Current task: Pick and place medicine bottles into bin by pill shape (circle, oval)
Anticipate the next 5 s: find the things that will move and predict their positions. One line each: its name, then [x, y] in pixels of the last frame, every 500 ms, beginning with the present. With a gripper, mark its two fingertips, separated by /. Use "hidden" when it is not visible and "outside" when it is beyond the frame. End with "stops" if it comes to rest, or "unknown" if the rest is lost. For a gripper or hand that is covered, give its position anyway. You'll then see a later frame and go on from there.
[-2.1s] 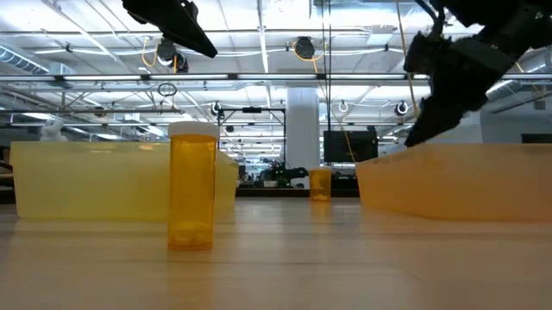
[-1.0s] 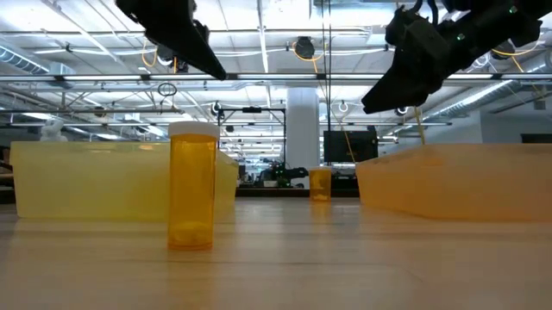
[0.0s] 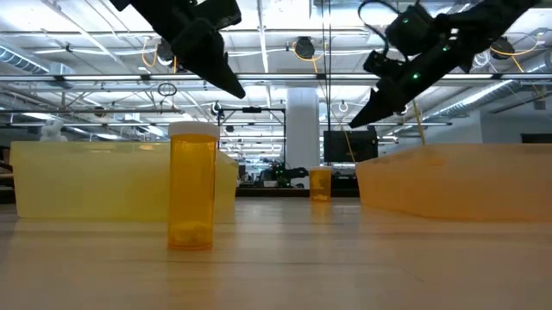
short amber pill bottle: [320, 184] [320, 184] [320, 184] [318, 179] [313, 165] [311, 141] [318, 99] [320, 84] [318, 72] [315, 56] [312, 40]
robot's left gripper: [244, 97]/[244, 96] [245, 97]/[243, 95] [246, 97]/[243, 94] [248, 94]/[246, 91] [250, 93]/[248, 90] [266, 89]/[269, 84] [296, 97]/[303, 86] [312, 107]/[323, 94] [316, 106]/[323, 97] [315, 104]/[322, 95] [313, 67]/[319, 55]
robot's right gripper: [349, 127]/[352, 127] [324, 149]/[324, 152] [319, 167]/[319, 168] [318, 174]/[320, 175] [314, 172]/[316, 173] [305, 127]/[308, 132] [317, 77]/[316, 89] [322, 64]/[320, 77] [321, 66]/[319, 79] [328, 52]/[324, 71] [344, 40]/[337, 61]

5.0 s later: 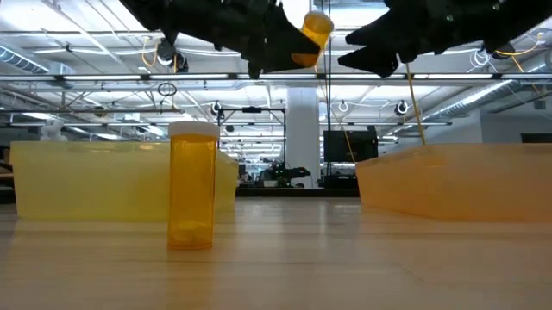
short amber pill bottle: [312, 40] [314, 28] [316, 20] [316, 19] [316, 17] [317, 19] [314, 45] [310, 77] [308, 98] [309, 103] [308, 105]
robot's left gripper: [313, 67]/[319, 55] [320, 45]/[326, 30] [321, 42]/[326, 27] [321, 43]/[326, 28] [322, 42]/[327, 26] [319, 51]/[326, 28] [274, 67]/[277, 46] [241, 55]/[255, 47] [260, 60]/[263, 44] [288, 70]/[292, 49] [306, 83]/[313, 66]
robot's right gripper: [344, 40]/[337, 61] [331, 16]/[323, 42] [314, 4]/[307, 32] [309, 6]/[302, 29] [308, 9]/[303, 26] [308, 10]/[303, 27] [302, 45]/[301, 59] [297, 83]/[299, 92] [299, 101]/[302, 109] [301, 111]/[302, 117] [300, 110]/[301, 116]

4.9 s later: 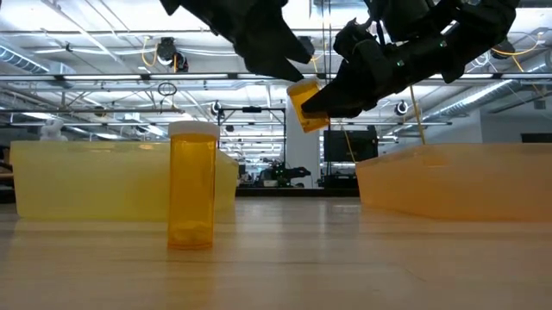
short amber pill bottle: [308, 105] [308, 105] [307, 102] [307, 100] [307, 100] [305, 101] [302, 102] [260, 86] [215, 69] [172, 96] [147, 124]
robot's left gripper: [302, 79]/[308, 60] [308, 92]/[314, 78] [306, 93]/[309, 84] [307, 91]/[310, 82] [307, 92]/[309, 84] [307, 92]/[309, 84] [306, 93]/[308, 87] [280, 83]/[281, 74] [226, 64]/[224, 54] [186, 88]/[181, 78] [150, 131]/[140, 126]
robot's right gripper: [300, 110]/[301, 117] [301, 111]/[301, 117] [299, 104]/[299, 111] [299, 104]/[299, 111] [299, 104]/[299, 111] [299, 104]/[299, 111] [302, 102]/[301, 113] [326, 94]/[322, 108] stops

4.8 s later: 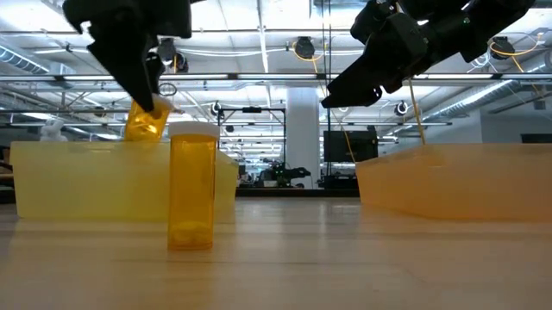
robot's left gripper: [161, 117]/[153, 110] [132, 158]/[120, 158] [127, 162]/[114, 161] [122, 161]/[107, 161] [122, 162]/[106, 161] [120, 162]/[105, 161] [118, 161]/[102, 161] [121, 161]/[100, 161] [155, 115]/[138, 112] [158, 114]/[145, 116] [160, 92]/[141, 90]
robot's right gripper: [326, 90]/[321, 105] [326, 90]/[321, 105] [326, 90]/[321, 105] [326, 90]/[321, 105] [326, 90]/[321, 105] [326, 90]/[322, 106] [326, 90]/[322, 106] [328, 87]/[322, 104] [324, 79]/[320, 100] [310, 26]/[308, 60] outside/[240, 42]

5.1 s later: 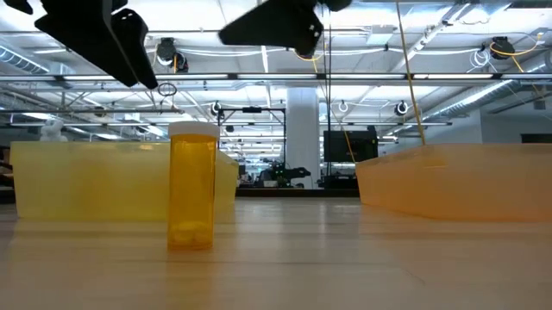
tall amber pill bottle: [192, 185] [192, 185] [192, 185] [192, 185] [193, 185] [193, 185] [239, 110] [321, 53] [381, 62] [438, 94] [465, 127]
robot's left gripper: [157, 89]/[137, 87] [159, 88]/[144, 86] [161, 87]/[145, 87] [166, 89]/[151, 91] [167, 89]/[152, 92] [167, 89]/[152, 92] [168, 89]/[154, 91] [174, 85]/[160, 85] [174, 84]/[160, 85] [178, 84]/[166, 83] [178, 84]/[166, 83]
robot's right gripper: outside/[223, 39] [173, 21]/[187, 78] [153, 88]/[172, 128] [179, 143]/[189, 164] [171, 141]/[180, 157] [174, 145]/[179, 155] [222, 73]/[220, 91] [310, 27]/[304, 42] [374, 39]/[367, 51] [433, 71]/[424, 81] [459, 102]/[449, 110]

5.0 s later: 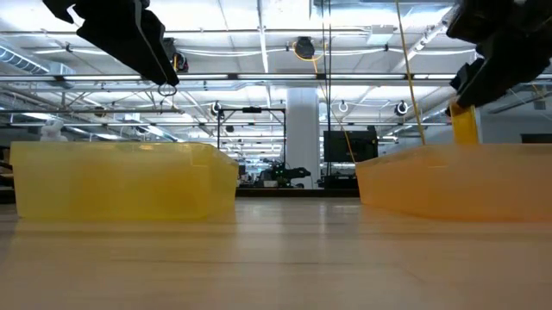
robot's left gripper: [178, 84]/[166, 83] [176, 98]/[162, 101] [180, 97]/[168, 99] [182, 96]/[169, 98] [185, 94]/[172, 97] [207, 89]/[207, 91] [218, 65]/[220, 59] [207, 94]/[211, 91] [211, 93]/[211, 93] [203, 102]/[203, 101] [180, 97]/[180, 96]
robot's right gripper: [459, 102]/[449, 110] [480, 149]/[472, 155] [490, 163]/[480, 169] [495, 160]/[477, 168] [471, 129]/[457, 140] [424, 60]/[415, 67] [404, 70]/[404, 70] [400, 72]/[400, 72] [401, 82]/[401, 82] [403, 82]/[403, 82] [410, 70]/[410, 70]

